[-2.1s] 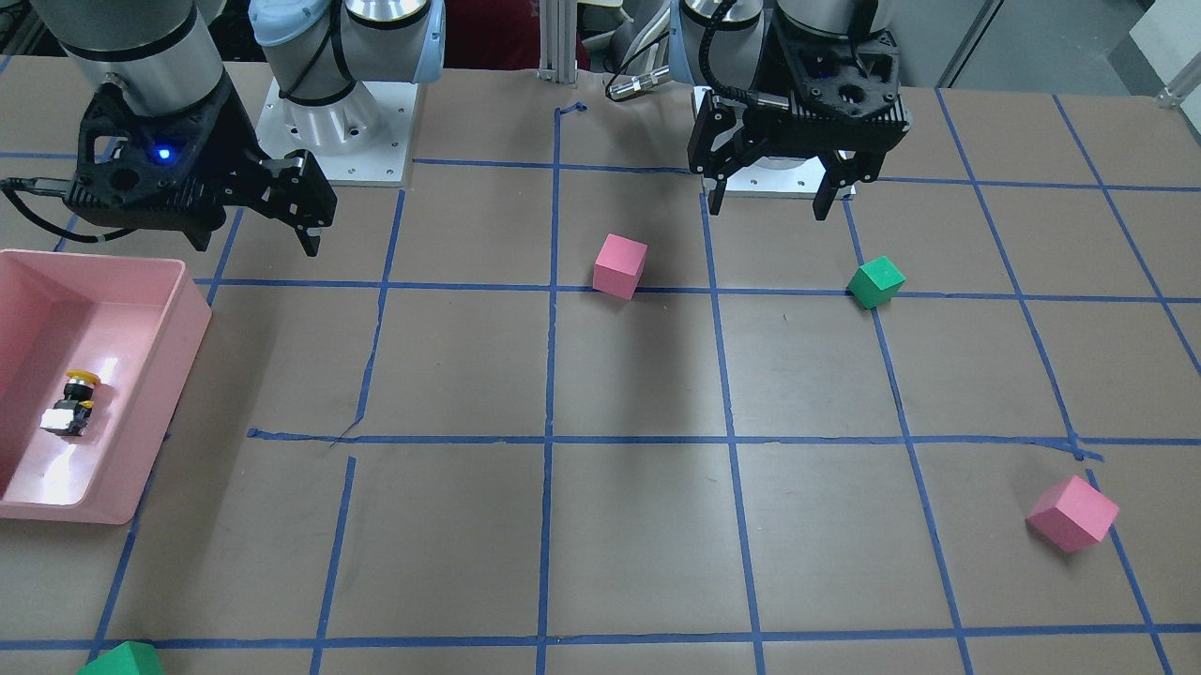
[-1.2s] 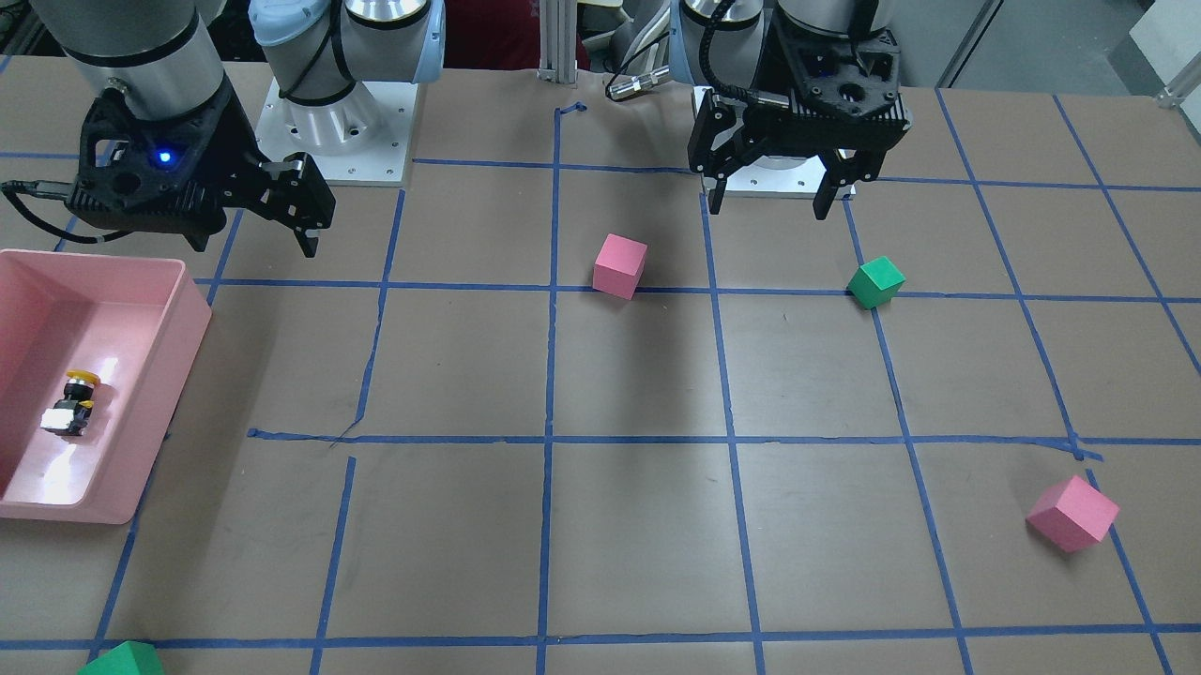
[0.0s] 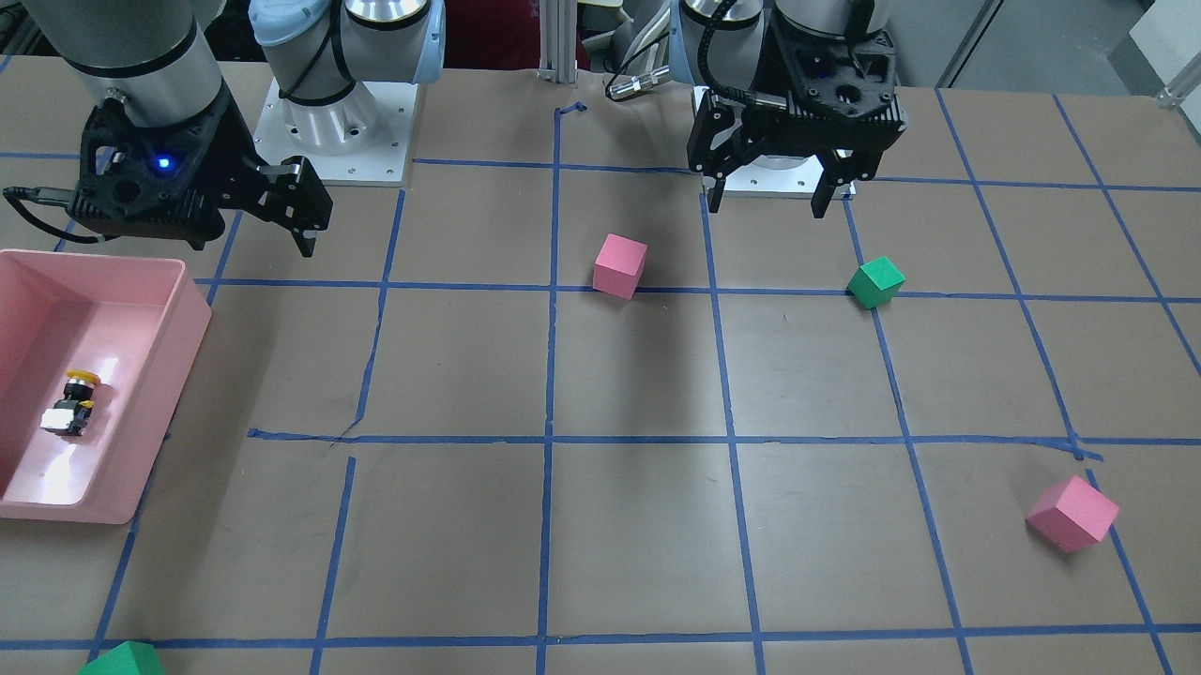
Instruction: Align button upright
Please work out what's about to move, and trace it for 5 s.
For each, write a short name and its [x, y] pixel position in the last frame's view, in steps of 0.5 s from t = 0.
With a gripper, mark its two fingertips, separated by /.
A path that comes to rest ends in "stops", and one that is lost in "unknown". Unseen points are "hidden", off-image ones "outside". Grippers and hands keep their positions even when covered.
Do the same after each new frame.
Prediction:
yellow-capped black push button: [71, 403] [71, 403] [71, 403] [71, 403] [71, 403] [71, 403] [71, 403] [71, 403] [65, 405] [53, 408] [41, 412]
robot's right gripper: [308, 249]/[209, 243] [311, 260]/[215, 254] [224, 279]/[132, 265] [85, 338]/outside [63, 375]/outside [111, 370]/[38, 359] [94, 362]/[22, 354] [94, 383]/[25, 377] [116, 395]/[51, 391] [116, 398]/[66, 396] [81, 402]/[57, 400]

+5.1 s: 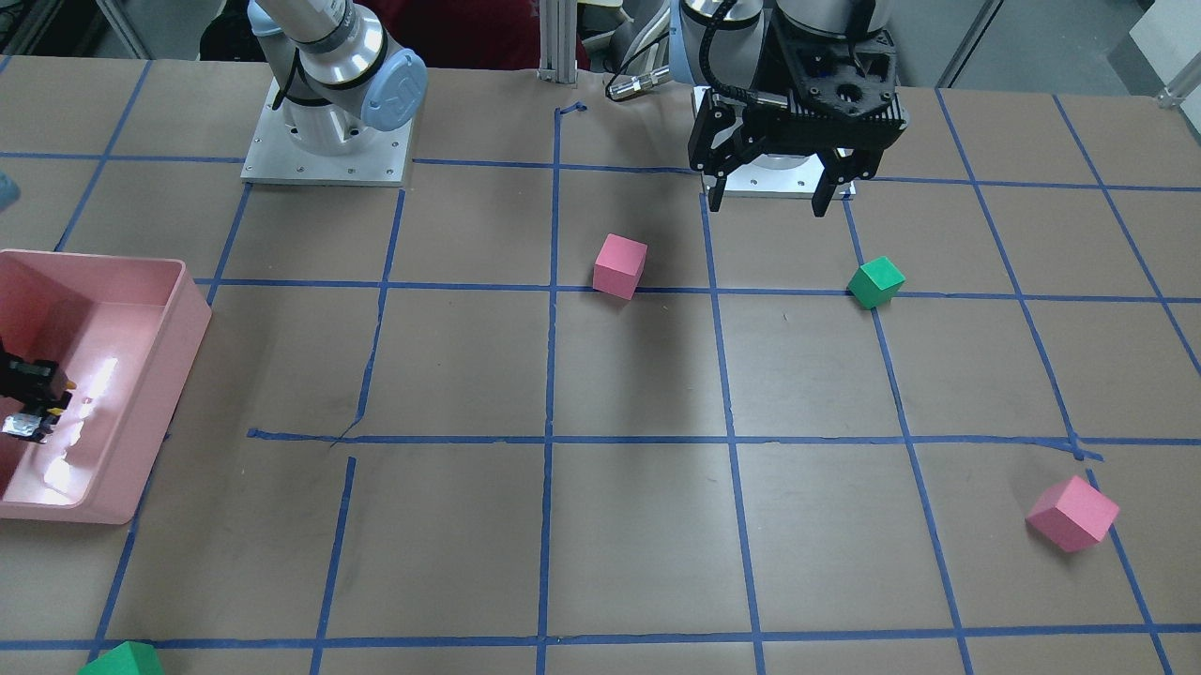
yellow-capped black push button: [37, 412] [96, 439] [155, 465] [259, 489] [395, 508] [454, 504] [512, 500] [567, 497] stops
robot's right gripper: [64, 403]/[40, 401] [3, 407]/outside [118, 452]/[88, 449] [302, 468]/[274, 466] [426, 487]/[399, 484] [528, 480]/[503, 480] [578, 481]/[554, 485] [585, 478]/[547, 485] [570, 455]/[496, 464] [416, 421]/[330, 421] [334, 287]/[239, 287]

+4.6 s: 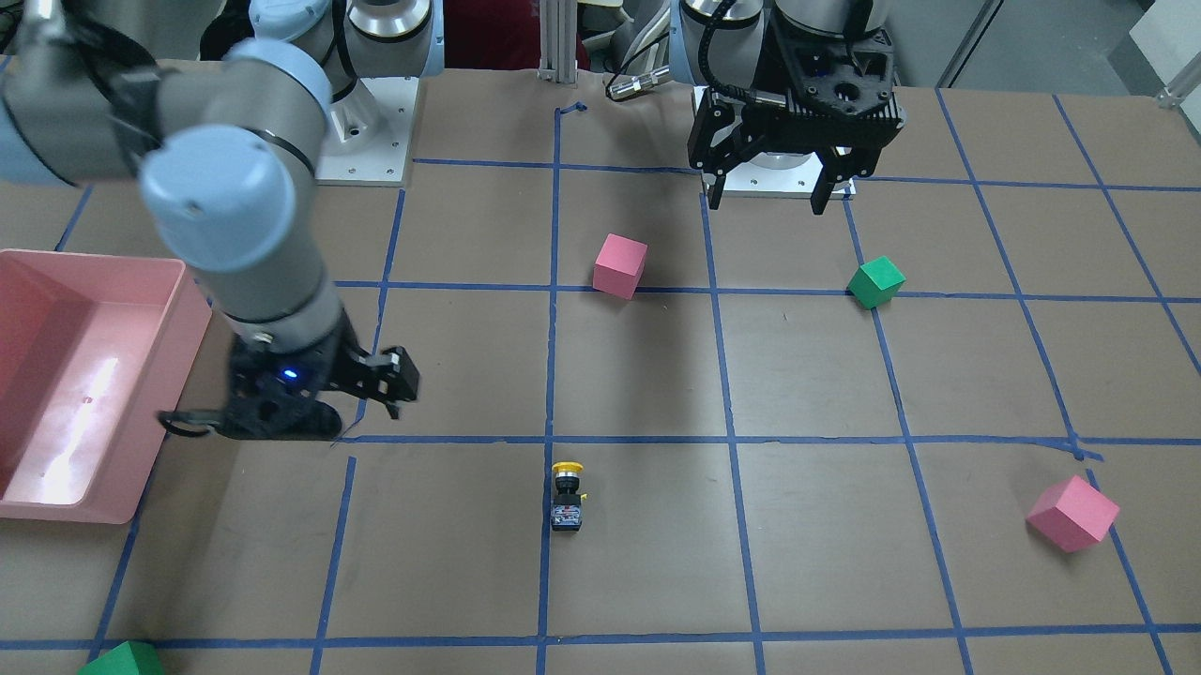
robot's left gripper: [808, 206]/[711, 207] [808, 205]/[711, 206] [807, 205]/[710, 206] [807, 203]/[710, 205] [801, 203]/[706, 205] [798, 205]/[705, 207] [778, 268]/[691, 272] [726, 339]/[649, 340] [692, 394]/[619, 392] [645, 432]/[576, 431] [620, 447]/[553, 447]
robot's right gripper: [393, 406]/[306, 406] [332, 270]/[237, 270] [333, 244]/[237, 250] [354, 245]/[262, 256] [361, 245]/[270, 258] stops

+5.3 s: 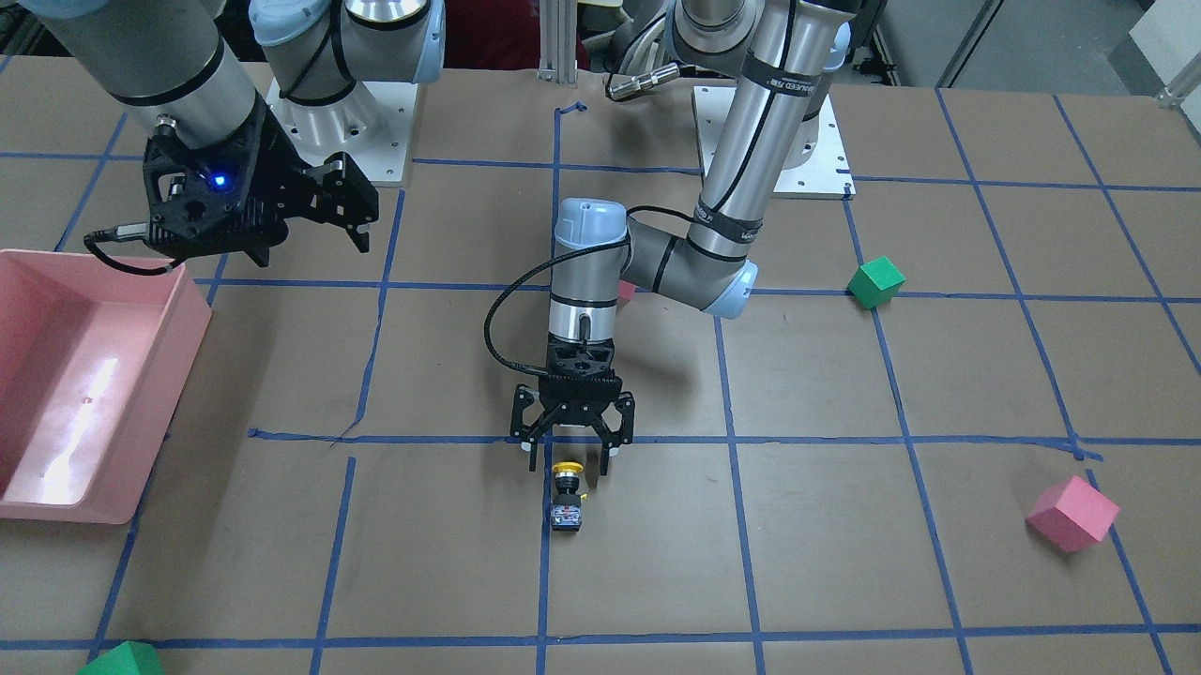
yellow-capped black push button: [567, 497] [567, 497] [566, 499] [565, 504] hidden hidden hidden hidden [554, 443] stops
robot's left gripper: [615, 455]/[551, 454] [605, 456]/[562, 455] [597, 459]/[568, 458] [598, 463]/[566, 463] [589, 415]/[557, 420] [561, 363]/[532, 373] [560, 380]/[533, 394] [576, 402]/[549, 417] [576, 404]/[550, 419] [588, 399]/[543, 423] [637, 358]/[561, 380]

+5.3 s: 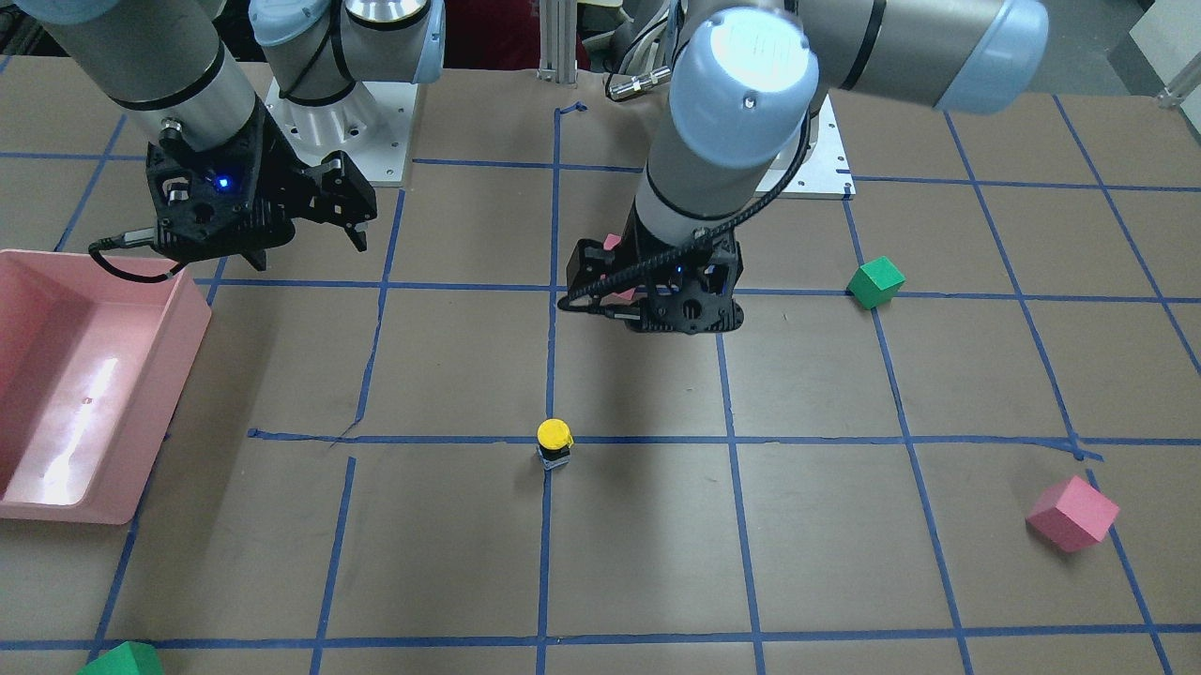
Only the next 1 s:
robot's left gripper: [676, 309]/[593, 317] [727, 218]/[641, 214] [821, 201]/[725, 201]

